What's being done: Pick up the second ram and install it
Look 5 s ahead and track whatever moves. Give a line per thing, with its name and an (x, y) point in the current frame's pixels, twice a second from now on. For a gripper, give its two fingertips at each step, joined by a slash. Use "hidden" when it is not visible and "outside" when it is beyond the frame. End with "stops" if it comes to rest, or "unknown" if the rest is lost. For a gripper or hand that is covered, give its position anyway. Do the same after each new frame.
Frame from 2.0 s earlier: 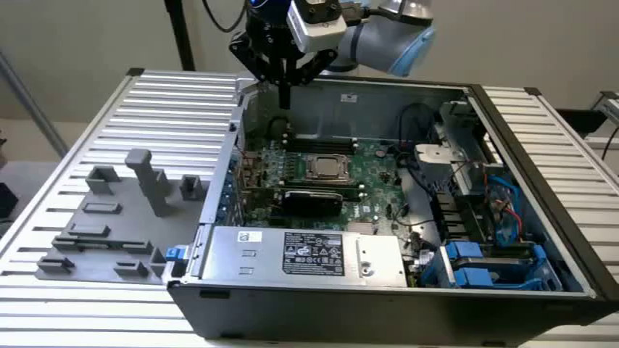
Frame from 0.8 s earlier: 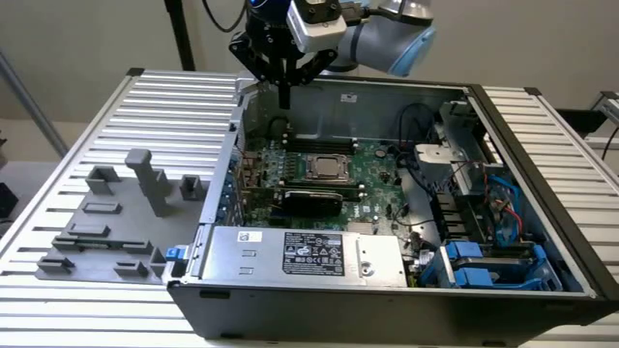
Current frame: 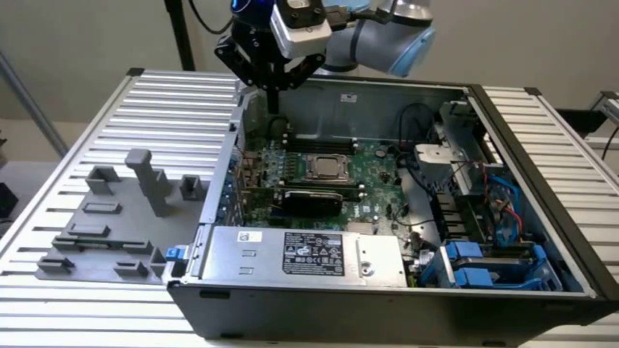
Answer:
gripper: (277, 110)/(276, 110) (261, 114)/(260, 114) (243, 117)/(242, 117) (225, 121)/(224, 121) (206, 124)/(205, 124) (187, 128)/(186, 128) (168, 133)/(168, 133) (150, 138)/(150, 138) (133, 143)/(133, 143) (116, 148)/(116, 148) (100, 153)/(99, 153)

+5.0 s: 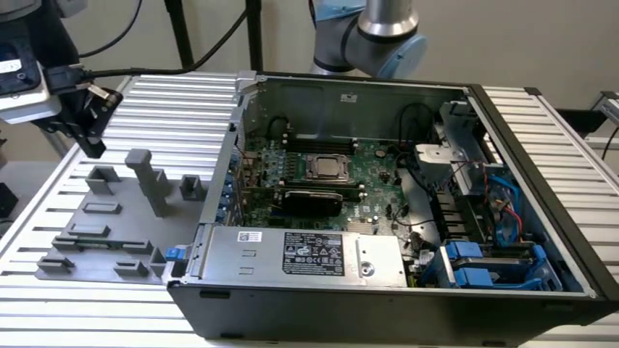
gripper: (100, 153)/(99, 153) (83, 158)/(83, 158) (70, 165)/(70, 165) (66, 171)/(66, 171) stops

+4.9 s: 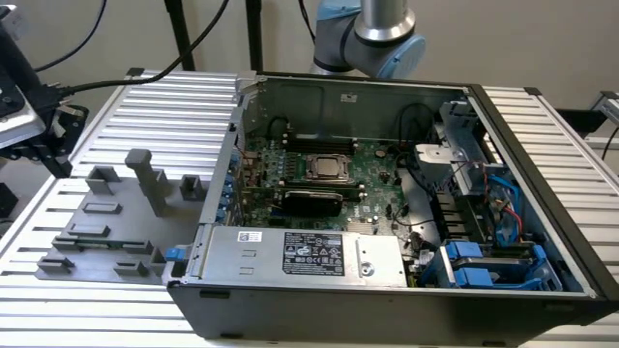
gripper: (66, 173)/(66, 173) (66, 173)/(65, 174) (66, 174)/(65, 174) (66, 175)/(66, 175) (66, 176)/(66, 177) (67, 178)/(66, 178) (68, 180)/(67, 180) (68, 181)/(68, 182) (69, 183)/(68, 183) stops

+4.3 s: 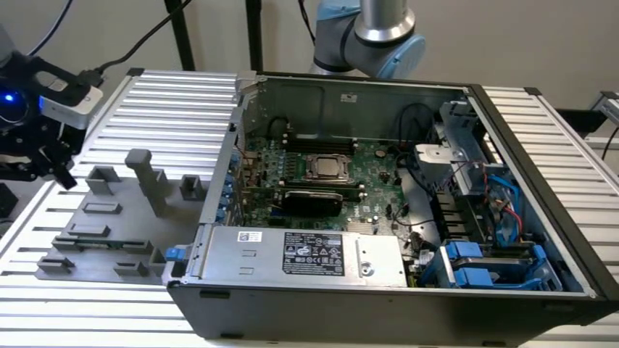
gripper: (69, 184)/(69, 184) (70, 186)/(70, 186) (71, 188)/(70, 188) (72, 189)/(71, 190) (72, 191)/(72, 191) (74, 193)/(73, 193) (78, 194)/(78, 194) (81, 196)/(81, 196) (83, 200)/(83, 200) (83, 204)/(83, 204) (83, 206)/(83, 207)

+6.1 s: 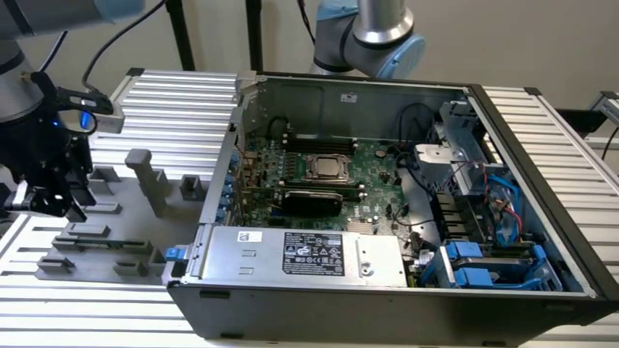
gripper: (88, 206)/(81, 219) (91, 209)/(83, 224) (94, 213)/(86, 228) (97, 217)/(89, 232) (100, 221)/(92, 236) (102, 225)/(95, 240) (104, 229)/(97, 244) (107, 232)/(100, 247) (109, 234)/(103, 249) stops

